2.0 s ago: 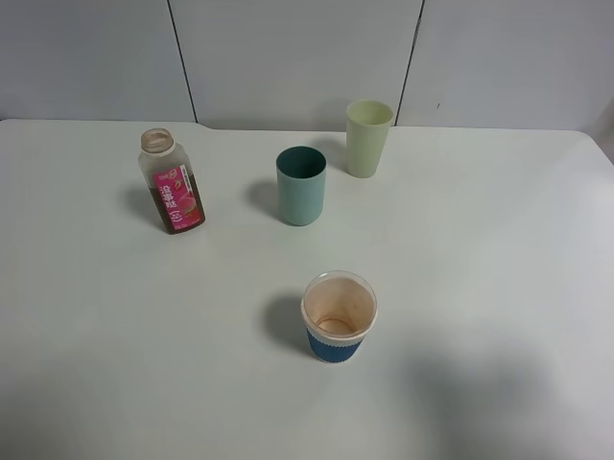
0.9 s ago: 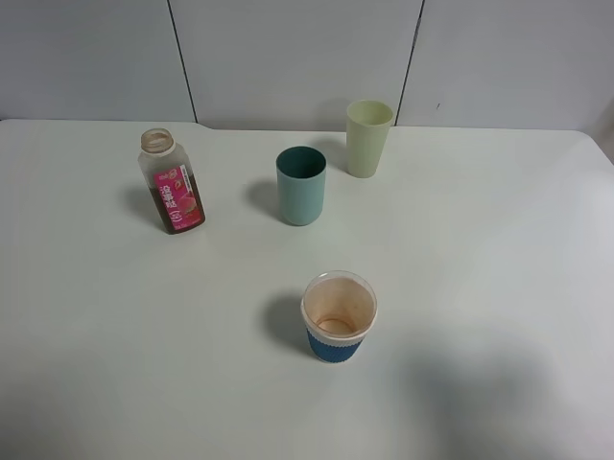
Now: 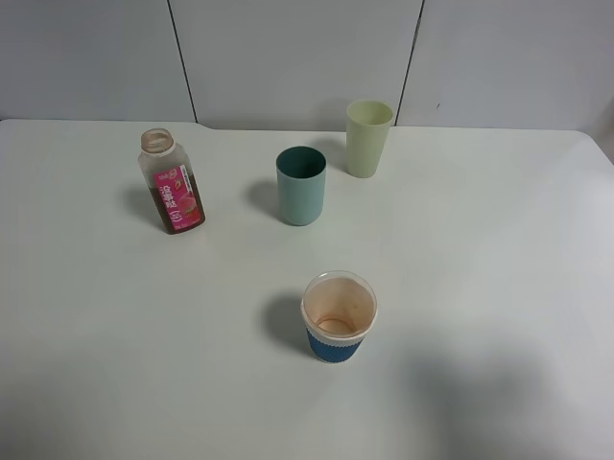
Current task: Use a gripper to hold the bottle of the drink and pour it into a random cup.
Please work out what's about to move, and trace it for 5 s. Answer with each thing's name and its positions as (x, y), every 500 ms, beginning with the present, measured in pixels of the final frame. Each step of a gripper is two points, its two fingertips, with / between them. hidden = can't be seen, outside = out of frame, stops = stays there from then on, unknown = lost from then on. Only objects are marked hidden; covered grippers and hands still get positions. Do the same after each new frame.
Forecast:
black robot gripper: outside outside outside (51, 179)/(4, 175) (87, 195)/(24, 180) (123, 225)/(49, 211) (150, 251)/(84, 232) (151, 214)/(92, 193) (149, 204)/(97, 180) (161, 198)/(117, 175) (190, 208)/(153, 181)

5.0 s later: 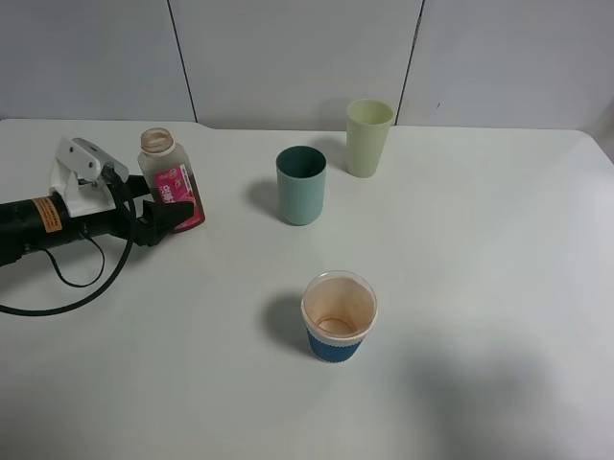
drink bottle with pink label: (172, 183) (172, 183) (169, 179) (161, 165) (153, 151) (163, 149) (195, 157) (201, 150) (205, 141) (212, 134) (221, 138)
black robot gripper: (193, 209)/(156, 182) (206, 205)/(175, 181) (202, 202)/(178, 181) (191, 188)/(169, 169) (181, 175)/(159, 156) (188, 176)/(168, 155) (212, 186)/(197, 161) (217, 178)/(203, 152) (220, 166)/(206, 142) (224, 159)/(212, 134) (231, 163)/(220, 138)

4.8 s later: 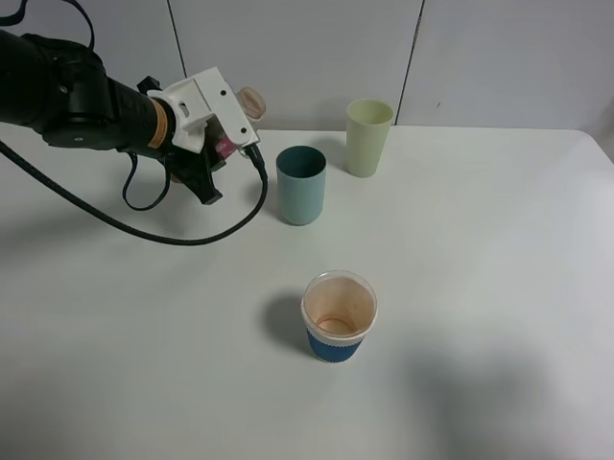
drink bottle with pink label: (216, 140) (231, 135) (231, 144) (237, 147) (237, 146) (232, 142) (227, 138) (232, 134) (238, 132) stops
black robot gripper: (226, 165)/(216, 140) (240, 159)/(230, 135) (241, 169)/(231, 143) (246, 171)/(237, 146) (244, 170)/(236, 145) (237, 165)/(231, 141) (230, 160)/(227, 136) (234, 158)/(232, 132) (238, 158)/(238, 131) stops

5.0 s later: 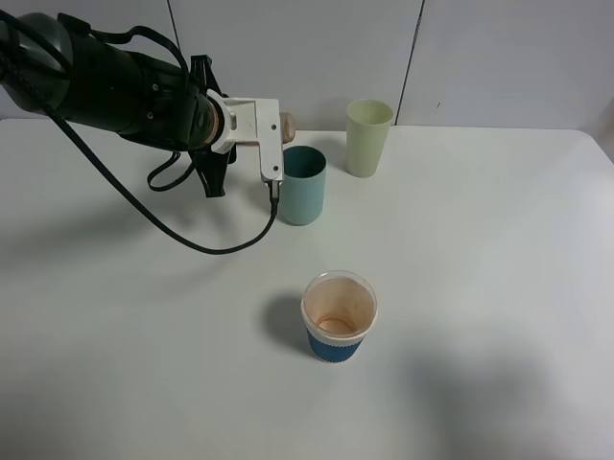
drink bottle with pink label: (238, 130) (238, 129) (237, 128) (236, 126) (238, 125) (240, 123) (240, 121) (240, 120) (240, 118) (242, 115) (247, 102)
black robot gripper: (237, 157)/(238, 128) (236, 156)/(238, 128) (234, 155)/(238, 126) (233, 154)/(237, 124) (234, 153)/(239, 123) (234, 151)/(241, 121) (234, 149)/(241, 119) (233, 147)/(242, 118) (232, 146)/(242, 116) (233, 143)/(244, 113) (237, 130)/(248, 100)

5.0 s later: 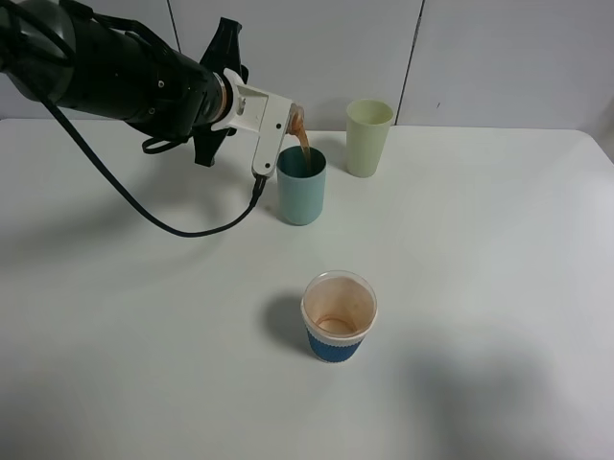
drink bottle with pink label: (247, 102) (247, 102) (243, 102) (243, 102) (243, 102) (244, 99) (247, 96) (252, 96) (256, 96) stops
black robot gripper: (237, 130)/(248, 100) (237, 130)/(248, 100) (233, 130)/(245, 101) (231, 129)/(245, 100) (230, 129)/(245, 100) (231, 127)/(246, 97) (234, 124)/(248, 94) (239, 124)/(254, 94) (241, 123)/(258, 94) (238, 122)/(257, 94) (239, 117)/(259, 89)

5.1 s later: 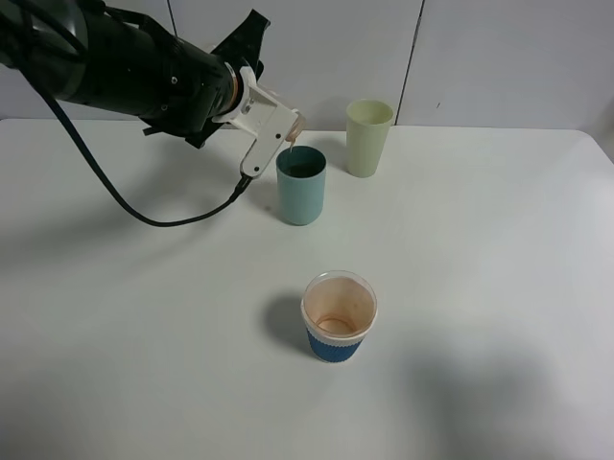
drink bottle with pink label: (256, 90) (264, 82) (264, 80) (264, 81) (262, 82) (247, 78) (226, 64) (209, 65) (176, 77) (162, 109) (161, 139)
black robot gripper: (239, 116)/(259, 88) (246, 108)/(267, 80) (244, 104)/(267, 79) (245, 105)/(267, 79) (250, 109)/(263, 80) (247, 106)/(246, 77) (238, 92)/(225, 67) (232, 88)/(210, 69) (202, 97)/(176, 81) (187, 127)/(161, 112) (185, 156)/(161, 140)

